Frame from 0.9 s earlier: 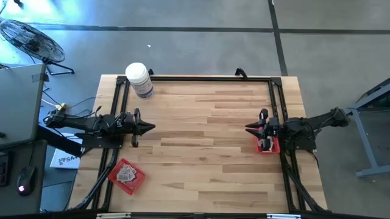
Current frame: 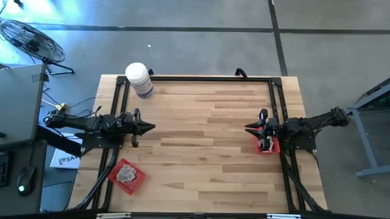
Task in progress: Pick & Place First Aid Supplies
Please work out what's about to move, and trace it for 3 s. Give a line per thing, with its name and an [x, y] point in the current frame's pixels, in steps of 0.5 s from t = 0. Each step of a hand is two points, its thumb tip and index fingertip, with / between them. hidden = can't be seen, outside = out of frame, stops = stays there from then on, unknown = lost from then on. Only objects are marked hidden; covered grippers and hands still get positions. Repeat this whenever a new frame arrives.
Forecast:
human hand: outside outside outside [24, 203]/[7, 196] [36, 182]/[22, 170] stops

